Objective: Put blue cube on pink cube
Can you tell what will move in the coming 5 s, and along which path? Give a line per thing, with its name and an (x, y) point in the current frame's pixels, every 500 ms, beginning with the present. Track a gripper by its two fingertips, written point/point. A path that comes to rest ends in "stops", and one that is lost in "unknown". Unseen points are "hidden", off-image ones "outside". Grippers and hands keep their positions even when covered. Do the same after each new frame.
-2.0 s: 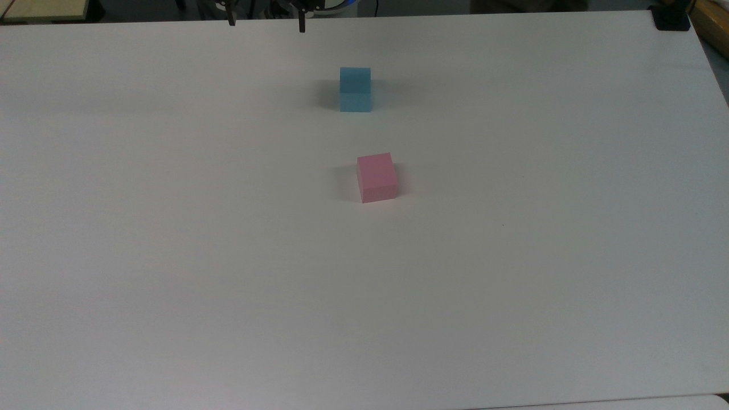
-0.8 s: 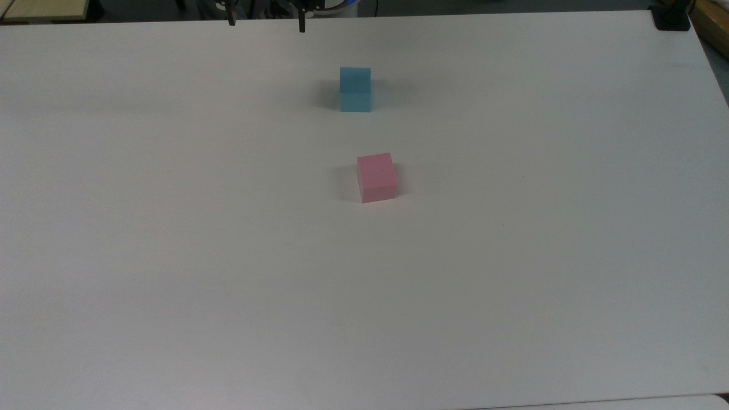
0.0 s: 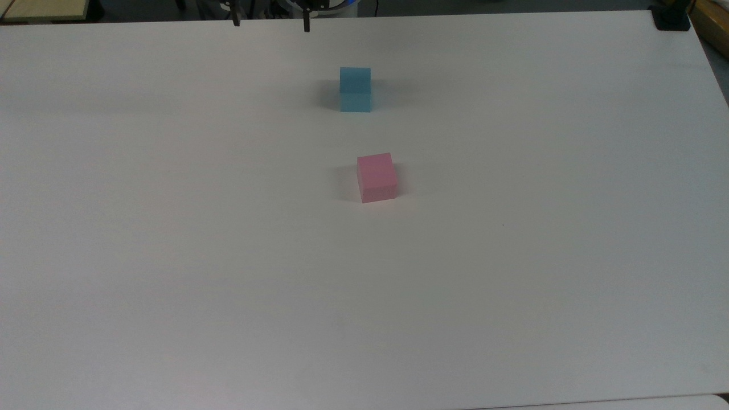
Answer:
blue cube: (355, 90) (355, 90) (355, 90) (355, 90) (355, 90) (355, 90) (355, 90) (355, 90) (355, 92) (358, 84) (357, 68)
black two-finger gripper: (237, 26)/(306, 31) (315, 24)/(385, 23) outside outside (334, 37)/(388, 36) (332, 66)/(384, 63) (329, 80)/(380, 79) (331, 88)/(378, 88) (336, 91)/(373, 91) (339, 85)/(375, 84) (337, 70)/(377, 68)

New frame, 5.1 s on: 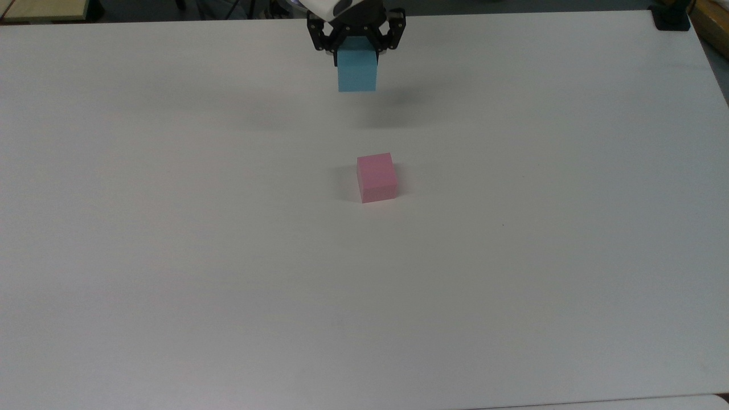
blue cube: (357, 64) (345, 49) (353, 100) (367, 136) (378, 149) (384, 159) (382, 162) stops
black two-finger gripper: (336, 66)/(377, 64) (322, 52)/(366, 50) (330, 101)/(374, 97) (344, 136)/(386, 130) (357, 149)/(397, 142) (364, 159)/(403, 151) (361, 163)/(400, 155) (356, 163)/(399, 157) (350, 159)/(400, 153) (338, 140)/(395, 135) (294, 79)/(360, 79)

